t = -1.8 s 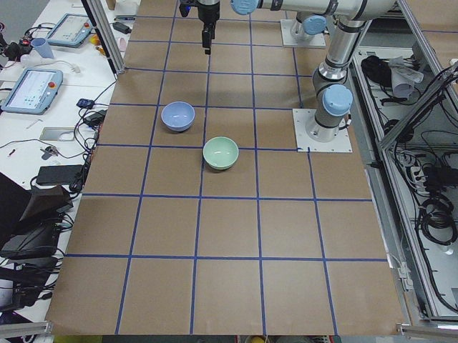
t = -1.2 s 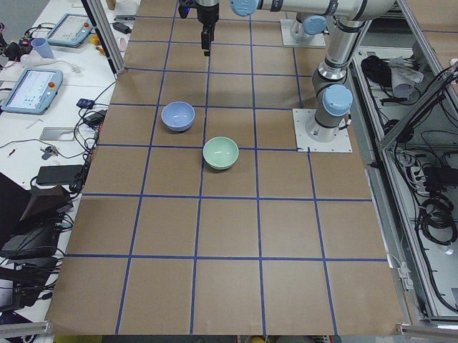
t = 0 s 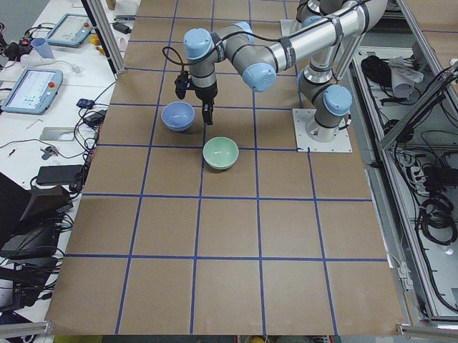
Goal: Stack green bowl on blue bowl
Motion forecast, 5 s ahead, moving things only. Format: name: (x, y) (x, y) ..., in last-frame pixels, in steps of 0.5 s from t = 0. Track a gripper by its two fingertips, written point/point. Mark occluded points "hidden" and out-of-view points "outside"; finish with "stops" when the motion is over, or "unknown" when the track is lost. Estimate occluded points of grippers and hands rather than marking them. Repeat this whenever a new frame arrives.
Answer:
robot's left gripper: (210, 123)/(212, 104) (213, 151)/(215, 132) (214, 168)/(216, 149) (215, 174)/(216, 156) (218, 176)/(219, 158) (223, 178)/(223, 160) (224, 179)/(224, 160) (224, 179)/(224, 161) (224, 175)/(224, 166) stops

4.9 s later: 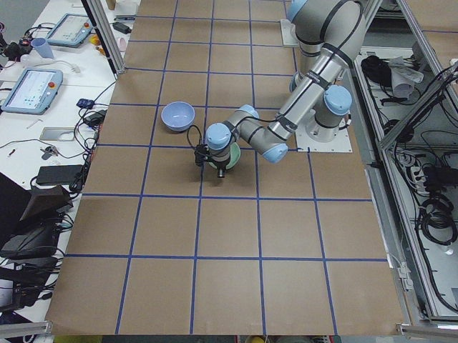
green bowl: (223, 154) (222, 153) (221, 150) (217, 143) (212, 137) (203, 122) (194, 113) (186, 106) (178, 100) (176, 104) (176, 108)
robot's left gripper: (223, 171)/(223, 169) (222, 171)/(223, 169) (221, 169)/(221, 167) (218, 166)/(218, 164) (212, 157)/(212, 155) (202, 139)/(202, 136) (193, 123)/(193, 121) (182, 117)/(182, 115) (178, 119)/(178, 116) stops

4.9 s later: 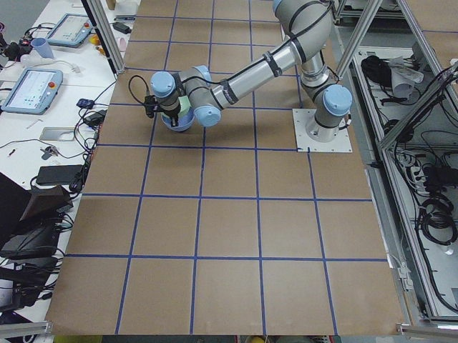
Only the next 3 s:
robot's left gripper: (177, 121)/(177, 119) (178, 122)/(178, 120) (179, 123)/(179, 120) (181, 128)/(180, 111) (184, 109)/(184, 92) (195, 77)/(196, 62) (208, 60)/(210, 46)

